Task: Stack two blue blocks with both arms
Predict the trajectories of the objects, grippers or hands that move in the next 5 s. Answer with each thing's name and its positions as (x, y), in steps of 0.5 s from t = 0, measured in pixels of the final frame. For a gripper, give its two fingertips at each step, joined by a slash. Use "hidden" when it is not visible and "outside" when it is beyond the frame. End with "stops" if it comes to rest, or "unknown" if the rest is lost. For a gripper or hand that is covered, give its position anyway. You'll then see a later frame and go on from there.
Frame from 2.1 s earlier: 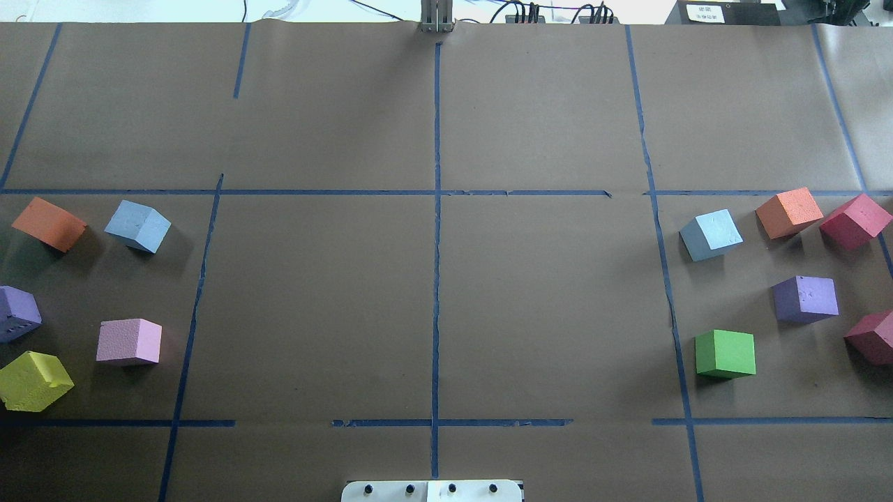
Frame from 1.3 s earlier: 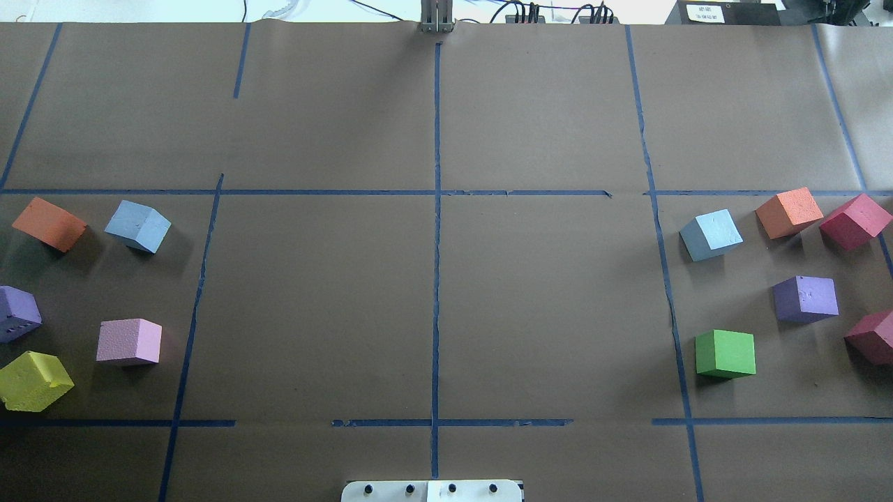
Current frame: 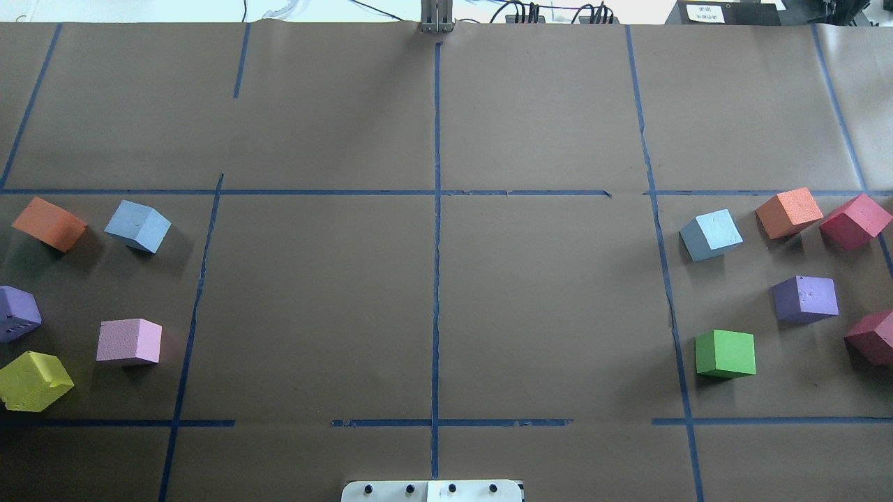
light blue block: (710, 234) (710, 234) (710, 234) (710, 235) (711, 236) (716, 237) (689, 230) (533, 208) (472, 211) (439, 221) (434, 230)
robot's right gripper: outside (856, 211)/outside (753, 225)/(801, 216) (707, 221)/(753, 210) (699, 237)/(743, 225) (691, 237)/(727, 227) (648, 217)/(675, 211) (511, 201)/(541, 204) (440, 204)/(470, 209) (422, 216)/(452, 221) (421, 225)/(451, 229)

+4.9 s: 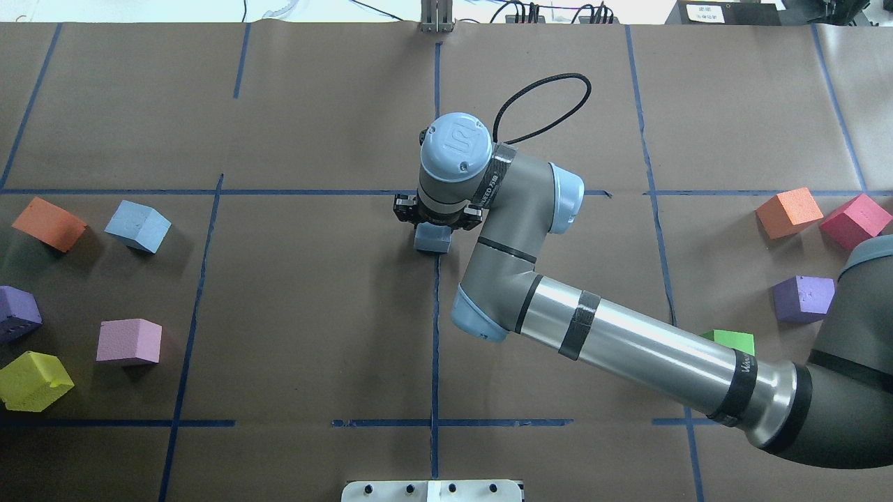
light blue block: (137, 226) (137, 226) (137, 226) (137, 226) (137, 226) (137, 226) (137, 226) (140, 224) (152, 218) (165, 212) (193, 207)
robot's left gripper: outside outside outside outside (21, 177)/(65, 191) (99, 197)/(142, 214) (112, 202)/(157, 218) (115, 207)/(159, 223) (120, 219)/(164, 235) (131, 227)/(165, 240) (185, 198)/(211, 204)
robot's right gripper: (421, 225)/(451, 228) (415, 226)/(455, 231) (400, 215)/(450, 219) (418, 192)/(473, 199) (516, 154)/(571, 166) (565, 153)/(620, 163) (567, 157)/(621, 166) (565, 162)/(619, 172) (564, 169)/(618, 178) (563, 173)/(616, 181) (577, 171)/(630, 179)

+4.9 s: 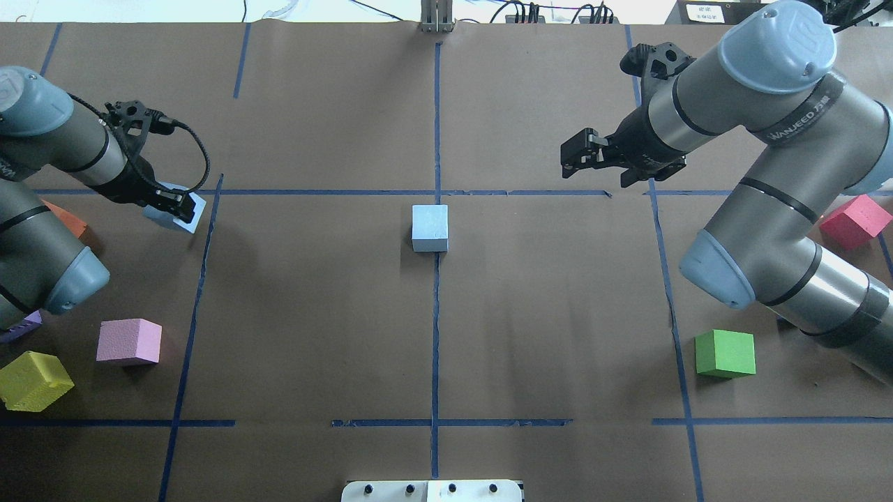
light blue block: (174, 208) (270, 202) (363, 197) (412, 193) (426, 204) (428, 211) (428, 213) stops
robot's left gripper: (170, 208)/(195, 214) (261, 186)/(289, 187) (354, 198)/(385, 199) (401, 192)/(431, 193) (414, 209)/(444, 210) (414, 215)/(443, 216) (413, 216)/(443, 217) (414, 216)/(444, 216) (415, 218)/(444, 219) stops
robot's right gripper: (569, 173)/(623, 181) (617, 166)/(670, 171) (630, 166)/(684, 170) (631, 167)/(685, 170) (631, 167)/(685, 170) (630, 168)/(684, 172) (629, 170)/(683, 174) stops

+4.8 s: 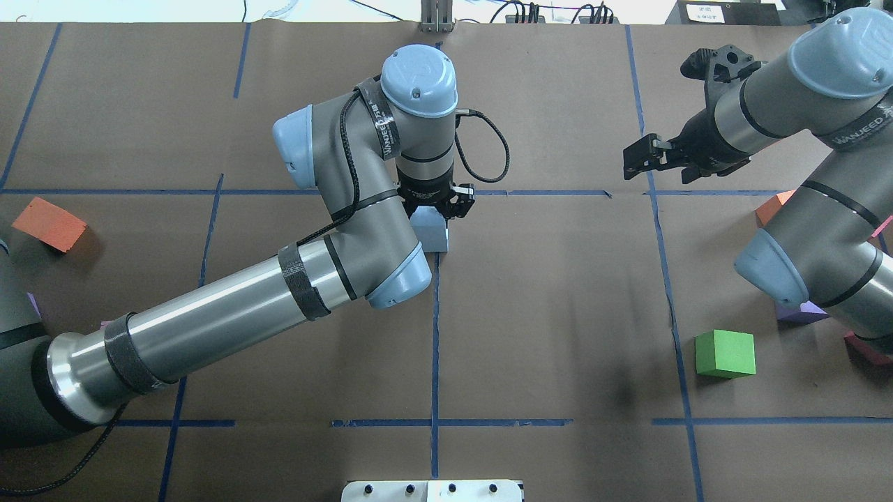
robot's left gripper: (414, 223)/(444, 225) (404, 214)/(457, 216) (363, 197)/(422, 199) (267, 155)/(331, 153) (107, 146)/(168, 159) outside outside outside stops
robot's right gripper: (628, 175)/(681, 178) (628, 175)/(681, 178) (628, 174)/(681, 177) (638, 176)/(691, 178) (731, 171)/(786, 165) (870, 175)/outside outside outside outside stops

